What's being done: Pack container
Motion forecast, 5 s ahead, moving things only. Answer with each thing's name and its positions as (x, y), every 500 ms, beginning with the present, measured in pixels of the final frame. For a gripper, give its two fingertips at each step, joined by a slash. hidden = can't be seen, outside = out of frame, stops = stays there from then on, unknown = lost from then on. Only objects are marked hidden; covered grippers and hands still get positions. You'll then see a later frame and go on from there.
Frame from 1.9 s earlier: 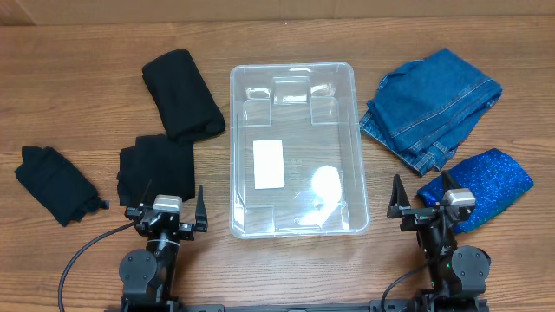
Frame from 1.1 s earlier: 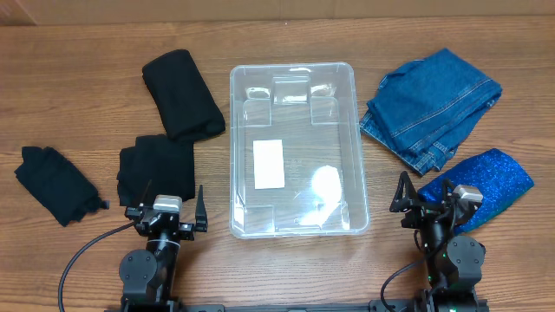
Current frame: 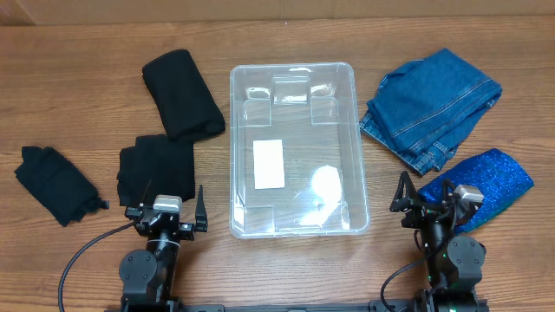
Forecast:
folded blue jeans: (431, 109) (431, 109) (431, 109) (431, 109) (431, 109) (431, 109) (431, 109) (427, 106) (421, 101) (414, 98) (414, 96)
robot's left gripper: (152, 182)/(200, 187) (138, 177)/(188, 176) (126, 150)/(180, 147) (130, 144)/(183, 140) (131, 144)/(184, 141) (131, 147)/(184, 144) stops
robot's right gripper: (404, 173)/(443, 180) (411, 162)/(452, 171) (434, 105)/(481, 122) (454, 84)/(499, 104) (469, 100)/(498, 124) (450, 116)/(477, 137) (442, 113)/(465, 134) (437, 95)/(454, 119) (435, 96)/(451, 117) (424, 97)/(438, 111) (427, 103)/(432, 108)

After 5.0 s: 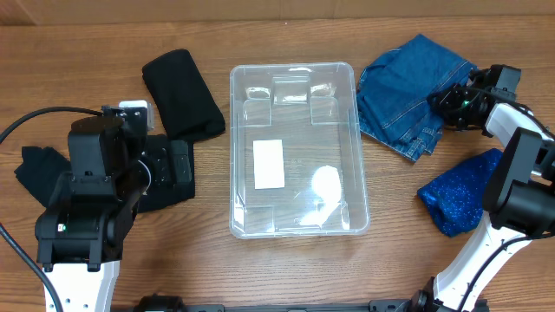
folded blue jeans: (414, 96) (410, 93) (422, 56) (375, 83) (295, 137) (289, 148) (289, 157) stops
robot's right gripper: (427, 103)/(432, 108) (430, 90)/(434, 95) (455, 16)/(460, 19) (392, 66)/(394, 65) (304, 107)/(308, 106) (291, 131)/(295, 133) (307, 127)/(326, 129) (329, 108)/(330, 108) (312, 194)/(312, 194) (311, 171)/(315, 170) (462, 84)/(496, 115)

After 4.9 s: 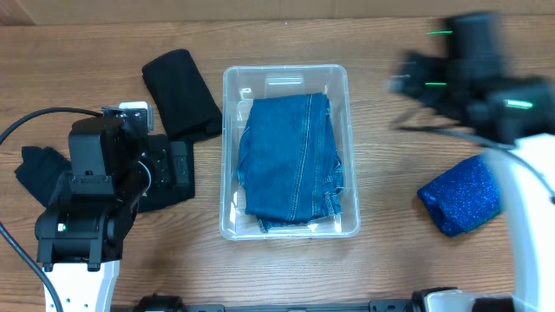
blue sequin cloth: (475, 191) (475, 191) (475, 191) (476, 185) (474, 178) (459, 173) (421, 118) (358, 114) (291, 140) (272, 125) (271, 93)
robot's right gripper: (402, 74)/(439, 92) (531, 148)/(547, 191) (486, 195)/(494, 236) (479, 191)/(483, 229) (471, 187)/(468, 206) (461, 191)/(459, 199) (442, 116)/(446, 121) (327, 150)/(331, 148) (287, 148)/(292, 148) (284, 145)/(289, 147) (268, 95)/(272, 98)

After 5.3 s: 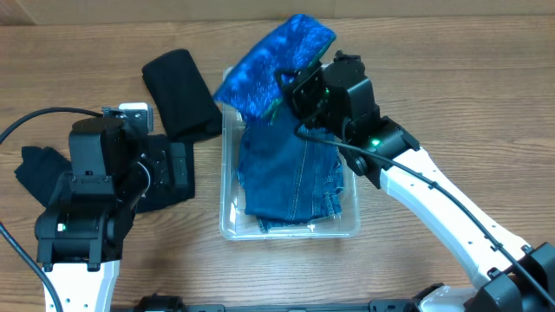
blue sequin cloth: (276, 68) (292, 57) (292, 79) (282, 86) (279, 99) (277, 102) (277, 105) (277, 106) (277, 108) stops
robot's right gripper: (279, 74)/(282, 80) (295, 62)/(296, 69) (293, 91)/(294, 97) (282, 99)/(283, 105) (277, 111)/(278, 123) (268, 89)/(270, 120) (262, 111)/(269, 146) (258, 120)/(285, 124) (296, 100)/(297, 99) (283, 127)/(283, 127) (286, 121)/(300, 116)

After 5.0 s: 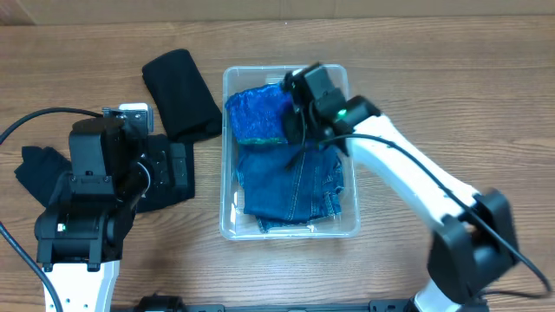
square folded black cloth: (157, 172) (157, 172) (157, 172) (157, 172) (158, 173) (164, 177) (170, 162) (176, 136) (258, 154) (293, 169) (296, 170)
robot's left gripper: (130, 153)/(183, 150) (115, 155)/(168, 146) (95, 170)/(130, 145) (114, 176)/(144, 155) (121, 182)/(151, 162) (151, 184)/(159, 177) (161, 179)/(162, 178) (184, 139)/(185, 139) (257, 164)/(258, 165) (280, 170)/(280, 172) (288, 145)/(291, 159)
robot's right gripper: (286, 121)/(300, 116) (403, 94)/(458, 99) (409, 100)/(459, 111) (407, 101)/(456, 112) (405, 102)/(453, 113) (405, 102)/(453, 113) (405, 102)/(453, 113) (405, 102)/(453, 113) (434, 103)/(481, 126) (467, 105)/(508, 138) (467, 105)/(508, 139)

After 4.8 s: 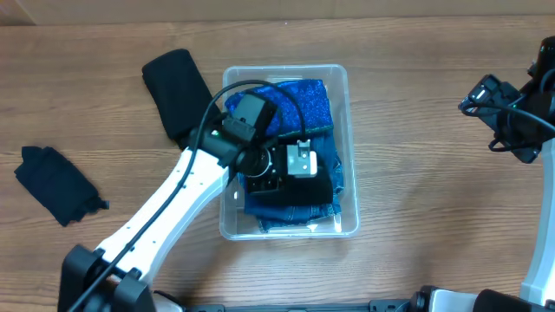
square folded black cloth: (293, 176) (299, 160) stops
long folded black cloth: (182, 98) (182, 98) (182, 98) (182, 98) (182, 98) (182, 98) (182, 98) (184, 97) (190, 95) (180, 73) (224, 105)
robot's left gripper: (287, 171)/(287, 173) (279, 114)/(294, 154) (281, 105)/(298, 124) (289, 155)/(289, 155) (238, 77)/(284, 92) (103, 90)/(140, 68) (157, 124)/(178, 102) (172, 116)/(194, 97) (195, 110)/(196, 109) (177, 81)/(180, 80) (218, 137)/(220, 140)

